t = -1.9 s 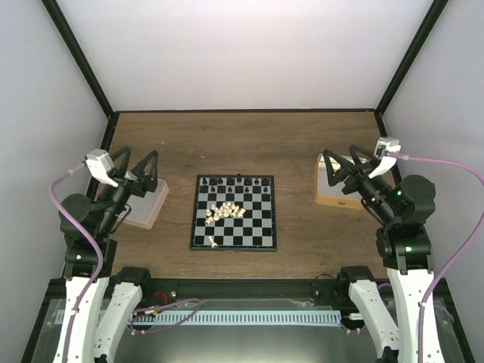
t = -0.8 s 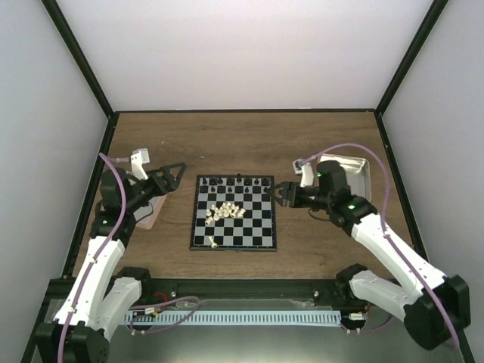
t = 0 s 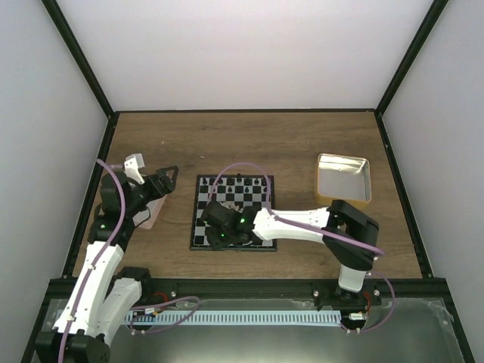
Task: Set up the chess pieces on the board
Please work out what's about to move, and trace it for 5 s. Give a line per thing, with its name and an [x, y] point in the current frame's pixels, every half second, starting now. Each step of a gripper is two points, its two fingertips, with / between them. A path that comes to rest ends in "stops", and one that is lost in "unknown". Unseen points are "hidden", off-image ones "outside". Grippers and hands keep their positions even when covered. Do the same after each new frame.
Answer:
white chess queen: hidden hidden hidden hidden [215, 240] [212, 238] hidden [208, 230] hidden hidden hidden
left gripper: [175, 166]/[178, 169] [174, 167]/[176, 170] [172, 168]/[175, 171] [190, 186]/[191, 189] [193, 202]/[194, 208] [194, 205]/[194, 210] [191, 202]/[192, 206] [198, 211]/[198, 216] [206, 219]/[206, 226] [212, 224]/[212, 231] [214, 225]/[213, 232]
right gripper: [212, 244]/[216, 237] [211, 244]/[214, 239] [211, 244]/[214, 240] [224, 244]/[226, 239] [219, 242]/[218, 237] [216, 239]/[215, 234] [212, 239]/[212, 235] [212, 233]/[211, 228] [228, 237]/[227, 231] [237, 240]/[237, 233] [239, 240]/[239, 233]

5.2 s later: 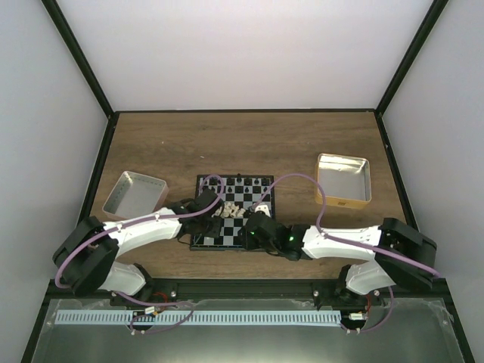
white chess queen: hidden hidden hidden hidden hidden hidden [225, 210] [226, 213] [227, 210] [228, 201] [230, 192]
left gripper: [215, 225]/[214, 232] [214, 223]/[213, 230] [219, 215]/[218, 221] [223, 208]/[222, 214] [222, 209]/[220, 214] [224, 205]/[222, 212] [230, 199]/[228, 208] [228, 206]/[227, 212] [228, 203]/[227, 209] [230, 194]/[227, 201] [231, 184]/[228, 192]
right gripper: [240, 240]/[240, 233] [236, 240]/[237, 234] [224, 236]/[227, 229] [216, 231]/[221, 223] [217, 226]/[220, 220] [220, 223]/[223, 217] [225, 220]/[229, 213] [226, 223]/[229, 215] [228, 218]/[231, 211] [231, 208]/[234, 201] [234, 198]/[237, 192]

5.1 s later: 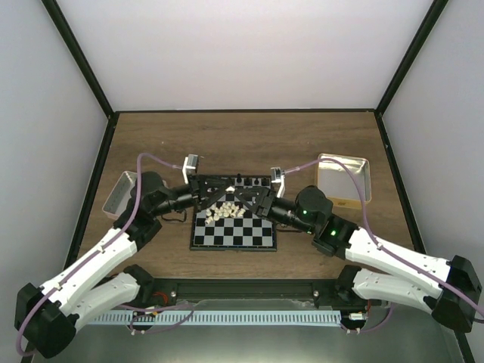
white chess queen: [230, 189] [231, 190] [234, 195] hidden hidden hidden hidden hidden hidden hidden [229, 240]
left gripper: [231, 181]/[228, 190] [233, 182]/[228, 190] [228, 184]/[222, 195] [212, 188]/[209, 198] [198, 194]/[199, 201] [191, 195]/[192, 201] [191, 195]/[192, 201] [191, 195]/[192, 202] [191, 195]/[192, 202] stops
right gripper: [235, 195]/[237, 190] [236, 194]/[237, 189] [238, 198]/[240, 194] [243, 214]/[245, 209] [242, 232]/[244, 227] [232, 239]/[235, 235] [232, 240]/[235, 236] [231, 240]/[235, 237] [228, 240]/[233, 237] [226, 240]/[232, 238] [224, 238]/[232, 236]

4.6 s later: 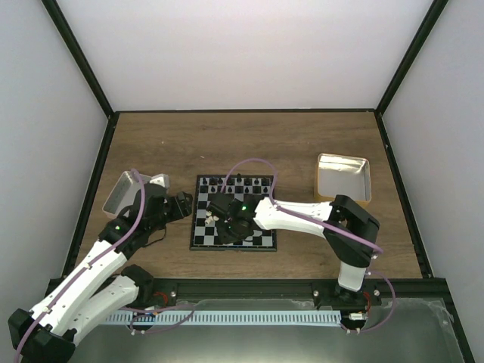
left gripper: [191, 195]/[192, 202] [196, 197]/[197, 204] [209, 209]/[209, 216] [216, 213]/[216, 221] [217, 214]/[216, 220] [217, 213]/[216, 218] [213, 213]/[212, 218] [217, 229]/[213, 232] [220, 237]/[216, 240] stops
right gripper: [226, 240]/[232, 238] [224, 238]/[232, 235] [245, 232]/[249, 227] [260, 229]/[261, 222] [262, 228]/[264, 221] stops

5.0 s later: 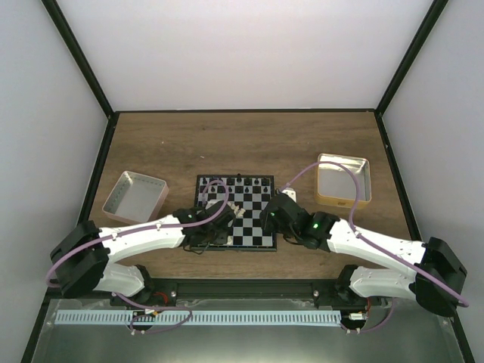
left gripper: [220, 237]/[216, 240] [222, 236]/[214, 240] [222, 236]/[214, 240] [216, 225]/[210, 230] [211, 216]/[207, 222] [211, 217]/[207, 222] [213, 217]/[209, 222] [227, 207]/[224, 211] [237, 201]/[234, 206] [238, 201]/[236, 206] [227, 197]/[228, 203]
right gripper: [262, 225]/[264, 219] [262, 226]/[264, 219] [262, 226]/[264, 219] [262, 227]/[264, 220] [262, 228]/[263, 221] [261, 228]/[263, 221] [259, 227]/[260, 220] [246, 211]/[247, 204] [236, 204]/[237, 199] stops

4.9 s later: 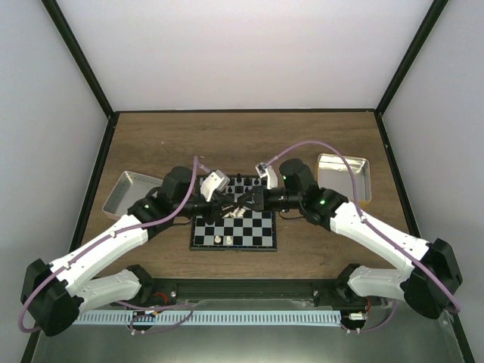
left gripper: [237, 200]/[235, 207] [187, 181]/[200, 185] [143, 166]/[167, 165] [142, 167]/[166, 164] [142, 168]/[166, 164] [144, 168]/[168, 164] [176, 182]/[188, 185] [210, 204]/[208, 212] [211, 210]/[208, 215] [207, 209]/[204, 214] [199, 216]/[197, 221]
right gripper: [236, 203]/[237, 199] [224, 217]/[225, 213] [211, 233]/[212, 228] [208, 238]/[211, 234] [206, 241]/[210, 238] [204, 240]/[210, 237] [221, 233]/[226, 228] [244, 228]/[246, 221] stops

